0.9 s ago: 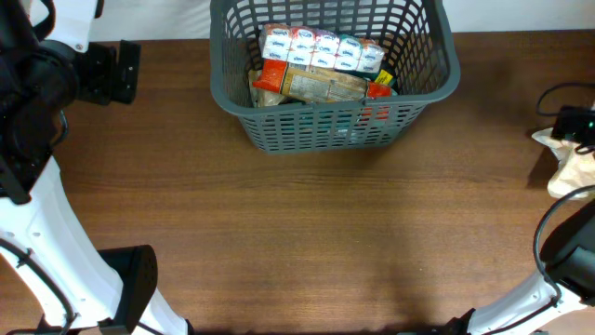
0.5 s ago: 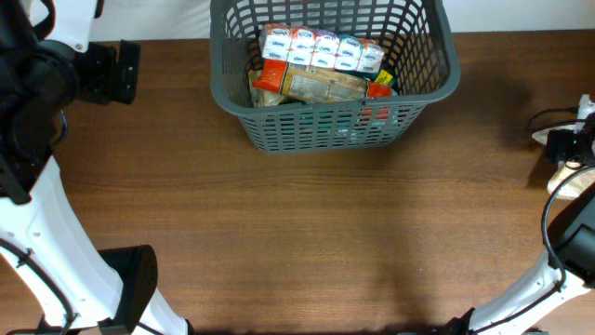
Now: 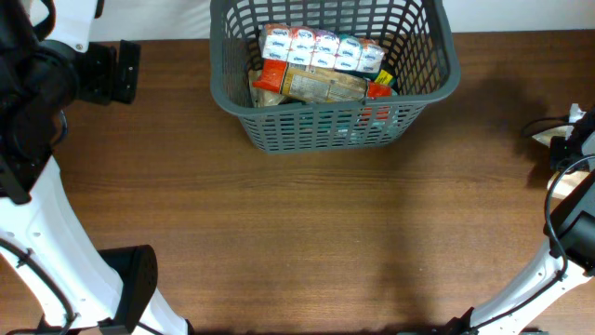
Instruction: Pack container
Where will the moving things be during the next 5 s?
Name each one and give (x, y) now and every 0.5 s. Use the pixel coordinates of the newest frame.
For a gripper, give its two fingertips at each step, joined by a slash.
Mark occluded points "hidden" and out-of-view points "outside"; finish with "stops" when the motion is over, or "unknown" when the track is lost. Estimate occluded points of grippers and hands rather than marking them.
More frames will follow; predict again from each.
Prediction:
beige paper pouch: (573, 160) (562, 123) (421, 42) (354, 51) (350, 78) stops
right gripper: (562, 156)/(586, 149) (554, 121)/(571, 114) (418, 43)/(430, 33) (349, 58)/(361, 48) (340, 45)/(376, 26) (519, 43)/(552, 56) (534, 74)/(567, 93) (488, 151)/(538, 151) (436, 218)/(505, 199) (414, 222)/(471, 205) (409, 222)/(464, 207)

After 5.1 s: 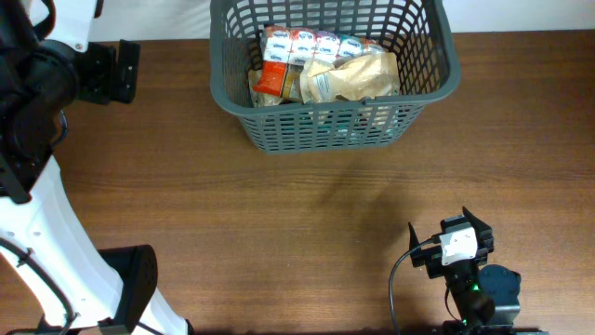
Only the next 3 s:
left gripper: (97, 47)/(130, 44) (104, 127)/(151, 128) (131, 192)/(200, 203) (152, 203)/(212, 213) stops

